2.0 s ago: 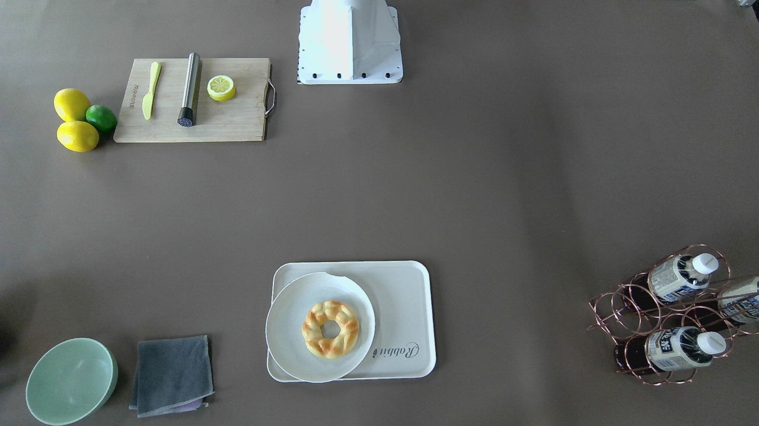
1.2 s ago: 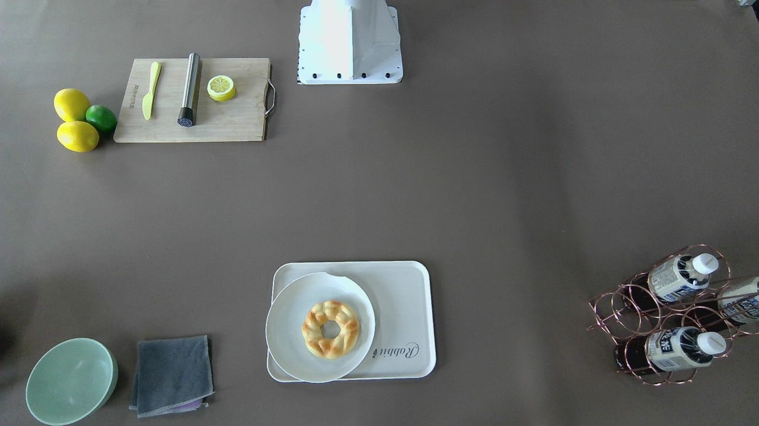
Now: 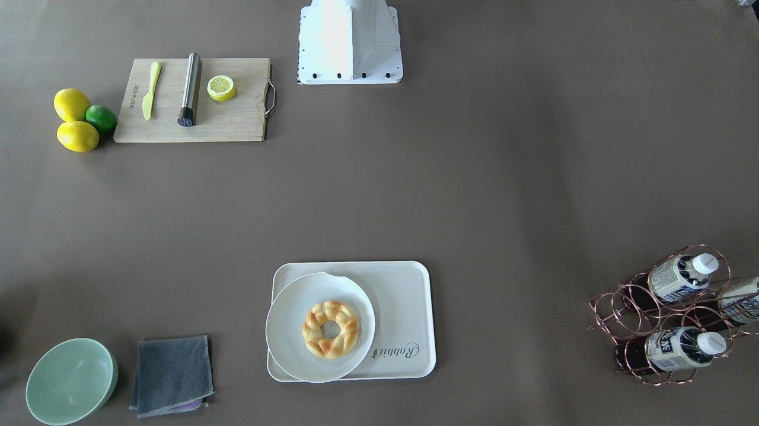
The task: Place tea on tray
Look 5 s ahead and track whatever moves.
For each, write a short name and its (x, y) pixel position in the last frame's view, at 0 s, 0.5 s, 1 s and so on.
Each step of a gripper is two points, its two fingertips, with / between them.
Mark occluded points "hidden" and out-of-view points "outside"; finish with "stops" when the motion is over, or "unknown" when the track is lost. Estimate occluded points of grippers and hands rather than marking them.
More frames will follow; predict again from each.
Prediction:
robot's left gripper: outside outside outside outside outside outside (750, 127)/(702, 128) (696, 157)/(649, 162) (705, 191)/(655, 196) (718, 218)/(668, 225) (728, 250)/(680, 257)

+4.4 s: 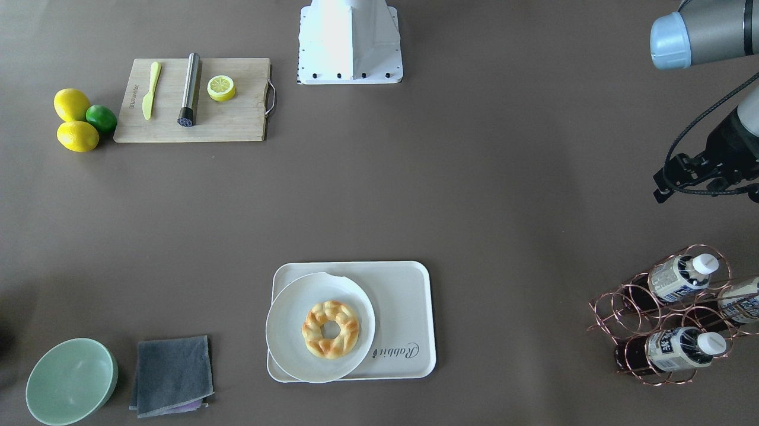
tea bottle with white cap: (669, 282) (669, 282) (669, 282) (669, 282) (669, 282) (676, 283) (690, 277) (709, 261) (724, 245) (660, 222) (586, 200)
robot's left gripper: (716, 211)/(667, 218) (726, 243)/(677, 250) (726, 257)/(684, 263) (712, 262)/(689, 265) (709, 264)/(691, 266) (732, 267)/(714, 270) outside/(745, 268) outside outside (758, 185)/(737, 188) (625, 172)/(603, 173)

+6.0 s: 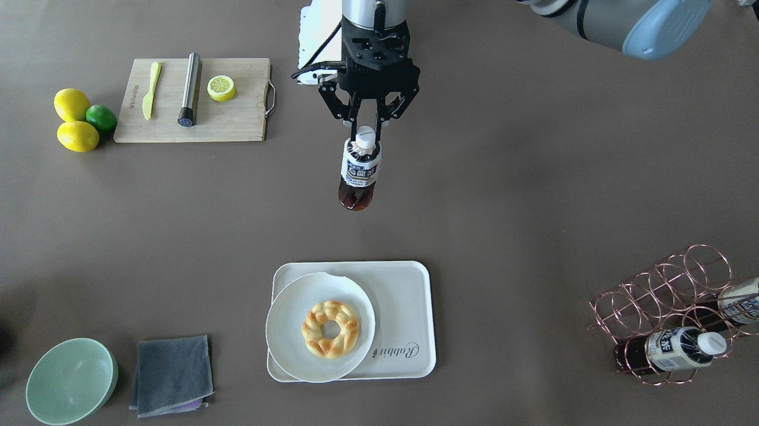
tea bottle with white cap: (359, 170) (343, 159) (343, 156) (349, 156) (350, 158) stops
robot's left gripper: (375, 140)/(355, 140) (345, 125)/(326, 125) (352, 123)/(335, 124) (355, 124)/(338, 125) (358, 131)/(342, 131) (369, 126)/(330, 126) (376, 109)/(324, 105) (448, 155)/(391, 152) (570, 219)/(511, 214) (733, 223)/(672, 219) outside
robot's right gripper: outside outside outside outside outside outside outside outside outside outside (13, 156)/outside

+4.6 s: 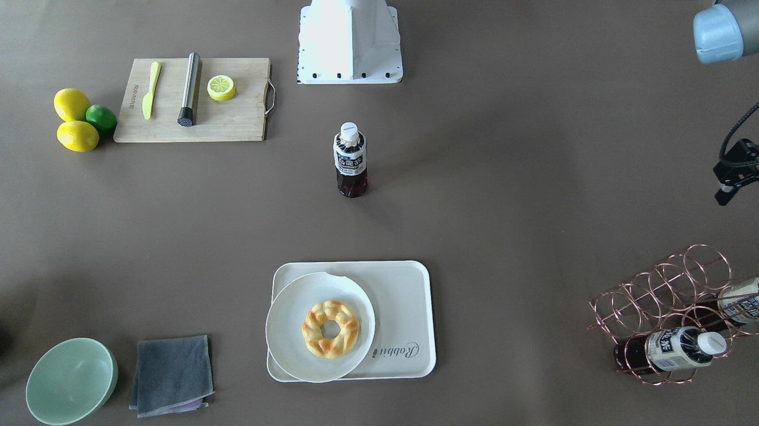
tea bottle with white cap: (351, 162) (351, 162) (351, 162) (351, 162) (351, 162) (351, 162) (351, 162) (350, 164) (348, 166) (361, 187) (379, 212)
robot's left gripper: outside/(713, 207) outside outside outside stops
robot's right gripper: outside (40, 147)/outside (198, 128)/(136, 139) (293, 111)/(235, 118) (338, 107)/(286, 113) (369, 118)/(319, 122) (373, 130)/(325, 134) (364, 137)/(335, 140) (355, 143)/(337, 144) (372, 144)/(352, 144) (403, 213)/(381, 213)

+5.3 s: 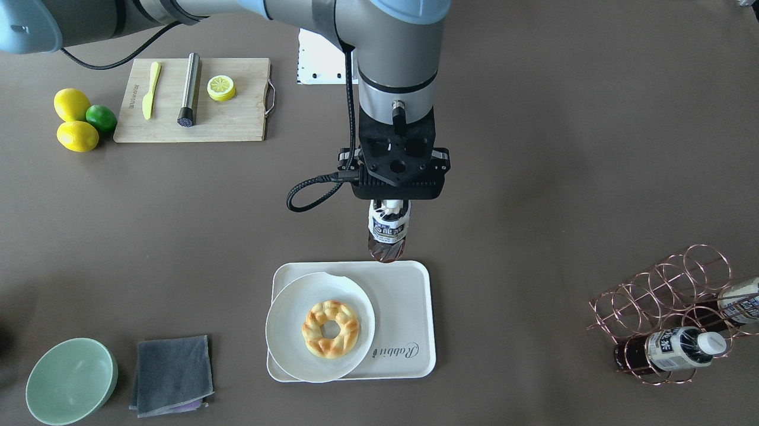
tea bottle with white cap: (389, 227) (395, 261) (400, 295) stops
robot's right gripper: (410, 257)/(388, 257) (415, 287)/(393, 287) (419, 286)/(398, 286) (420, 283)/(399, 284) (421, 281)/(401, 282) (432, 279)/(396, 280) (458, 240)/(396, 243) (386, 172)/(320, 169) (172, 186)/(99, 190) outside outside

